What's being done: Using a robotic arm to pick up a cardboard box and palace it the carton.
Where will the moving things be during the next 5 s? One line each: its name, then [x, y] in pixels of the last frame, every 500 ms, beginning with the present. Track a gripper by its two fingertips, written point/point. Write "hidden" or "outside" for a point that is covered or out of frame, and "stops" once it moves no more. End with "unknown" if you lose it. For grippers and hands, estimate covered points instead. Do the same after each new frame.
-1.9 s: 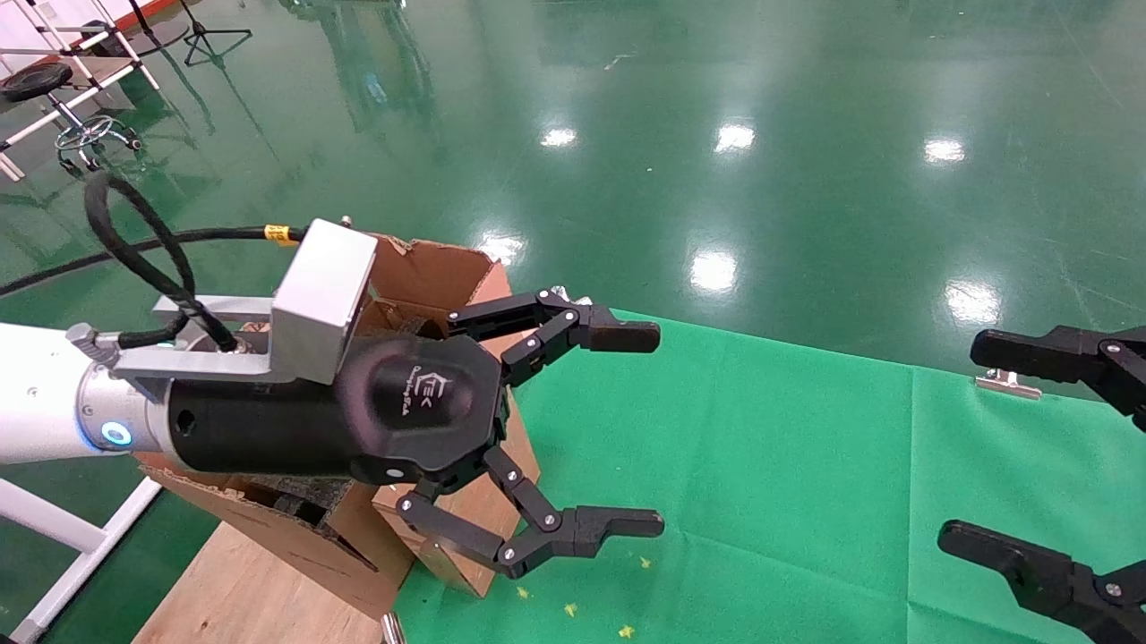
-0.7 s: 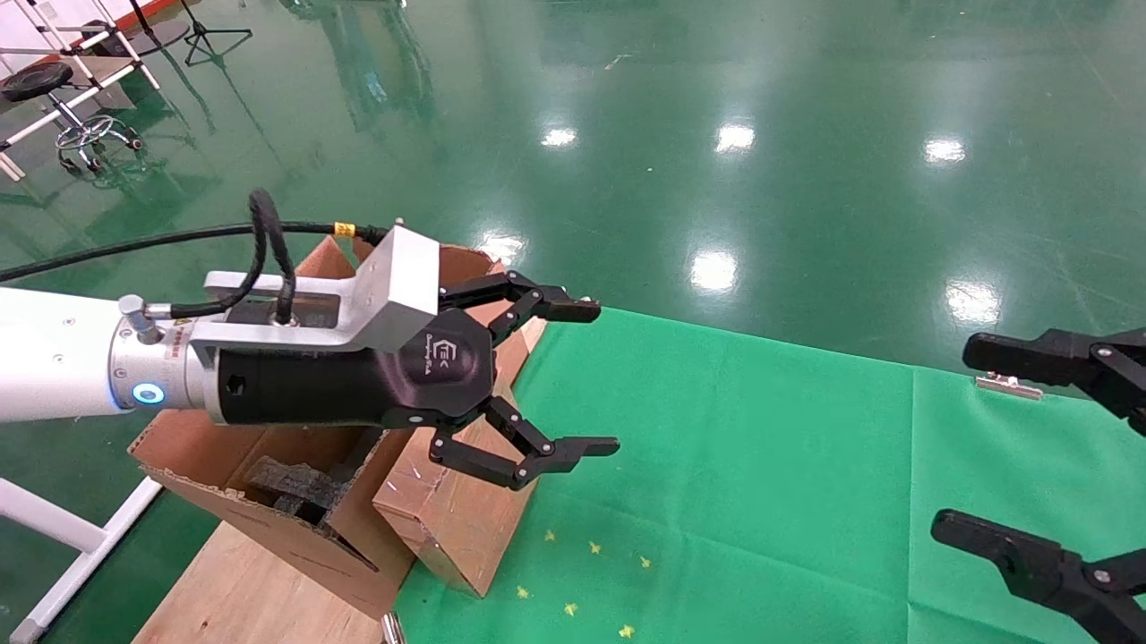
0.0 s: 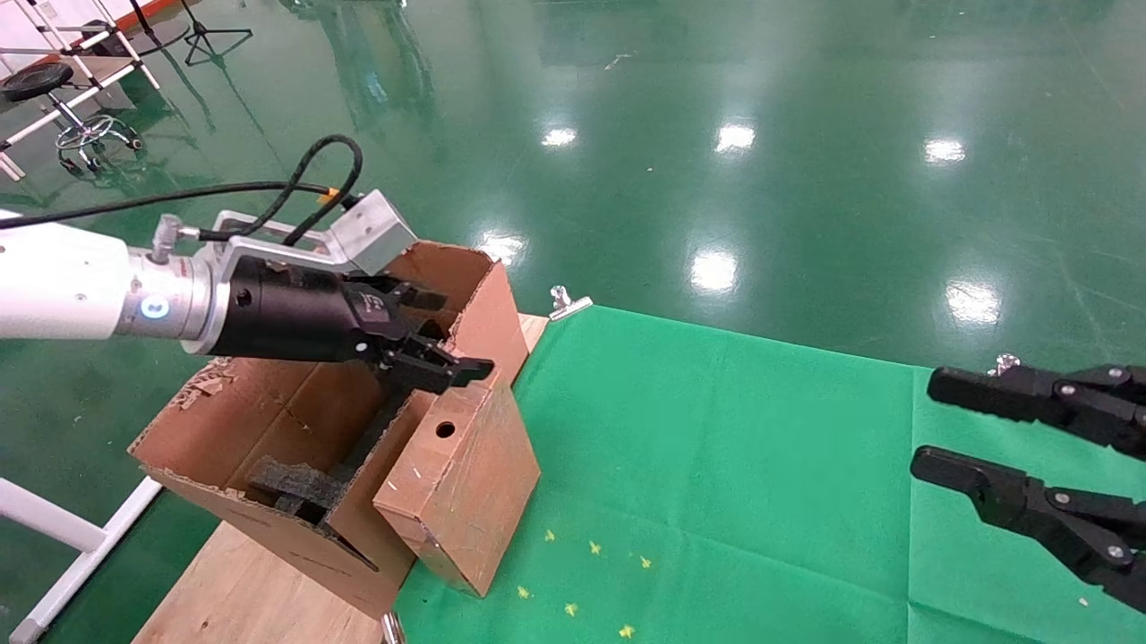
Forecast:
small taped cardboard box: [458, 474] [458, 474] [458, 474] [458, 474] [436, 403] [408, 314] [380, 225] [275, 279] [279, 370] [286, 388] [303, 419]
robot's left gripper: [492, 381]/[465, 317] [473, 418]/[437, 368] [472, 459]/[438, 408] [476, 463]/[442, 412] [476, 460]/[447, 416] [481, 434]/[465, 407] [393, 230]/[384, 218] [272, 242]/[261, 229] [279, 315]/[268, 307] [283, 342]/[272, 335] [303, 384]/[292, 378]
robot's right gripper: [1093, 537]/[1112, 438] [1087, 497]/[1093, 467] [1088, 486]/[1089, 477] [1088, 486]/[1090, 476] [1087, 501]/[1095, 463] [1097, 547]/[1119, 432] [1123, 593]/outside [1133, 607]/outside stops

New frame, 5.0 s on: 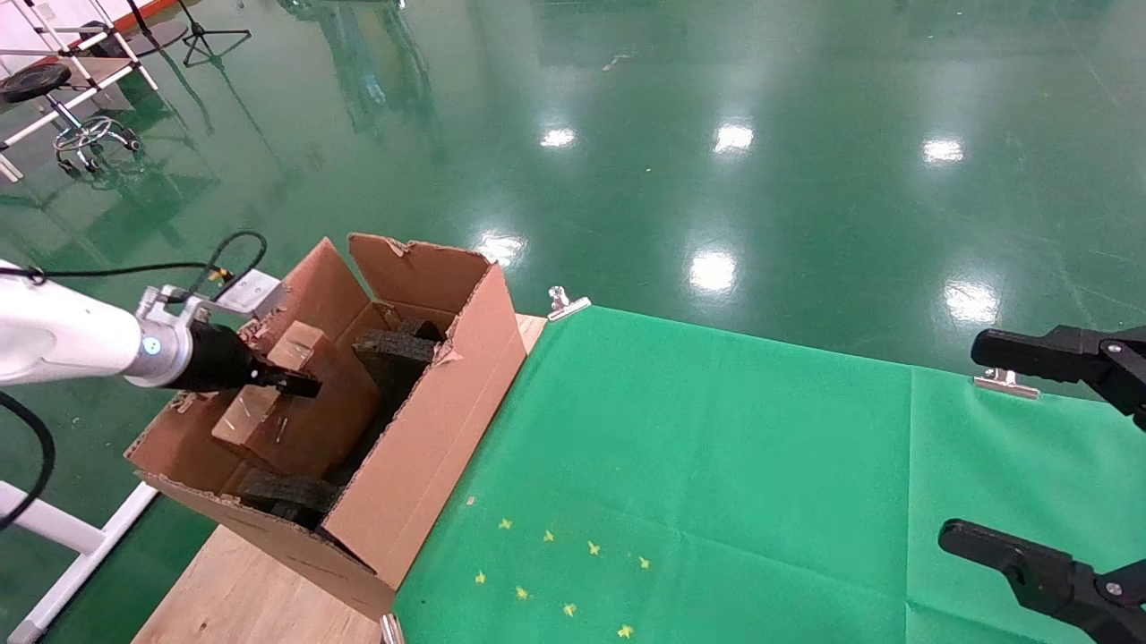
small taped cardboard box: [303, 419] [308, 430] [316, 437] [345, 448] [356, 453] [356, 453] [356, 453] [356, 453] [356, 453] hidden hidden
robot's left gripper: [303, 384]/[292, 378] [310, 402]/[300, 395] [317, 406]/[305, 398] [325, 373]/[298, 357] [328, 295]/[284, 271] [333, 259]/[283, 230] [406, 261]/[363, 226] [494, 280]/[460, 231] [573, 340]/[550, 262] [625, 488]/[626, 348] [629, 568]/[642, 393]

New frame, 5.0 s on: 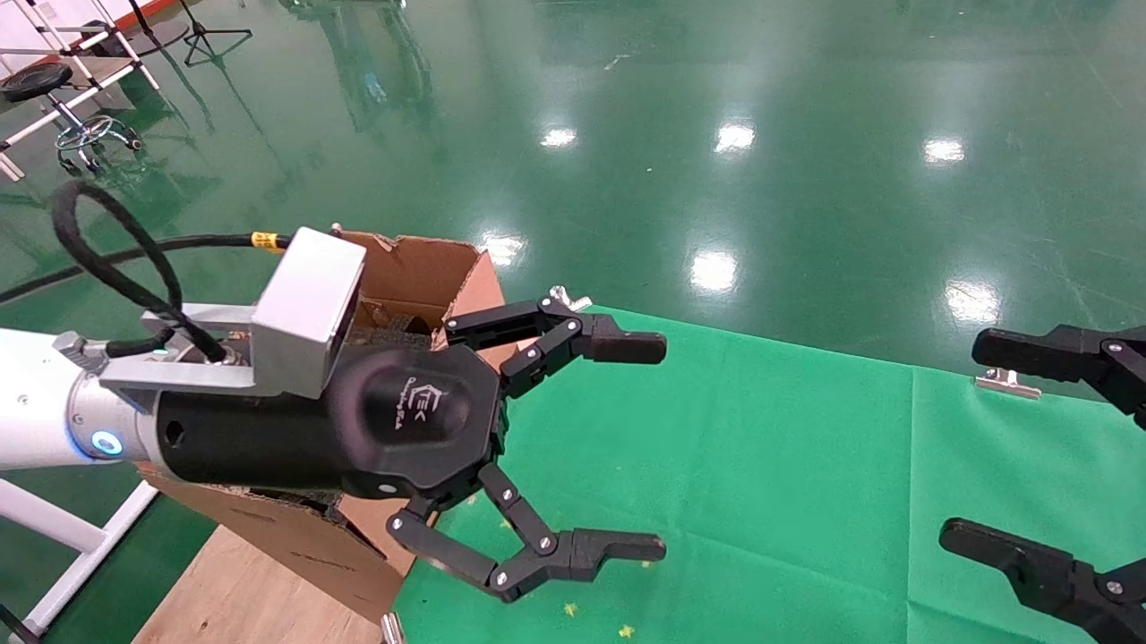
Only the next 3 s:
robot's left gripper: [629, 568]/[642, 393] [629, 546]/[639, 381] stops

